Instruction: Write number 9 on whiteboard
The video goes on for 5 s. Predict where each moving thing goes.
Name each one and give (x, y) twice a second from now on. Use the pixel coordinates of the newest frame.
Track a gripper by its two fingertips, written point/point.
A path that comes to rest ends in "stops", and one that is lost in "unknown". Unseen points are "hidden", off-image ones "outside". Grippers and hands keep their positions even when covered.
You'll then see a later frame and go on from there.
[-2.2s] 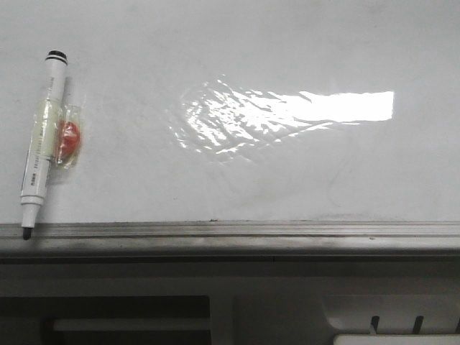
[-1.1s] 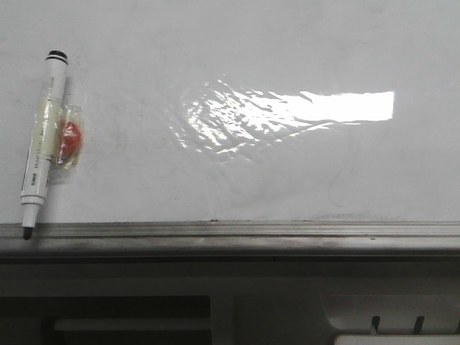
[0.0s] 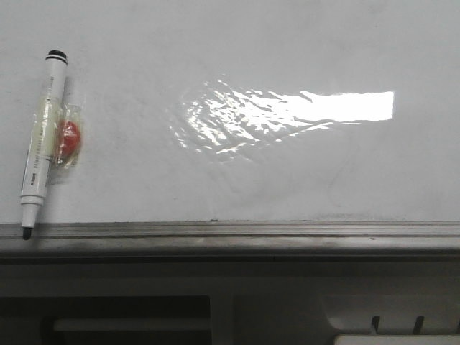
white marker with taped red magnet: (46, 139) (46, 139) (46, 139) (46, 139) (46, 139) (64, 127) (94, 105) (124, 83) (136, 84) (135, 99) (147, 80)
left gripper: outside outside outside outside (63, 162)/(52, 161) (77, 158)/(63, 150) (100, 151)/(82, 133) (123, 143)/(102, 115) (131, 147)/(109, 114) (129, 157)/(109, 124) outside
right gripper: outside outside outside outside outside outside outside (236, 37)/(289, 50) (193, 50)/(243, 58) (121, 70)/(167, 72) (136, 50)/(177, 54)

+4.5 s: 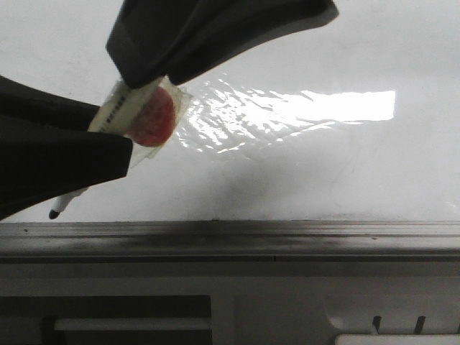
white marker with taped red magnet: (135, 99) (147, 80) (158, 60) (184, 9) (195, 37) (196, 73) (211, 98) (137, 47) (116, 73) stops
left gripper: (129, 157)/(109, 124) outside outside outside outside outside outside (27, 128)/(12, 78) (111, 144)/(88, 96) (111, 131)/(89, 91) (111, 118)/(90, 86)
right gripper: (121, 70)/(167, 72) (136, 50)/(177, 54) (152, 30)/(187, 36) outside (185, 26)/(214, 33) (194, 40)/(224, 47) (209, 65)/(240, 70) (142, 1)/(187, 10) (109, 23)/(164, 33) (111, 22)/(165, 32) (112, 20)/(165, 30)

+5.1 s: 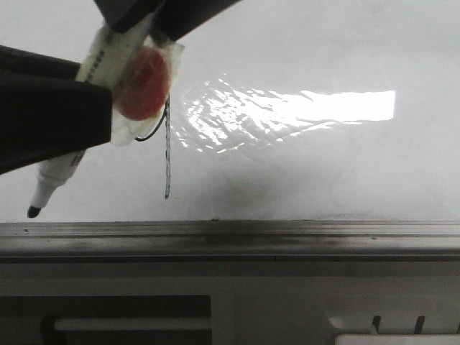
white marker with taped red magnet: (115, 70) (68, 106) (32, 134) (39, 134) stops
left gripper: (111, 116)/(91, 85) (73, 128)/(57, 118) (44, 138)/(32, 144) (52, 142)/(39, 144) (52, 140)/(39, 143) (51, 139)/(38, 142) (57, 131)/(39, 140) (66, 80)/(27, 106) outside outside outside
right gripper: (112, 20)/(165, 30) (73, 13)/(180, 43) (42, 7)/(191, 54) (42, 9)/(191, 55) (44, 14)/(193, 58) (46, 18)/(194, 61) (47, 21)/(195, 63) (77, 35)/(186, 64) (177, 39)/(224, 53) outside outside

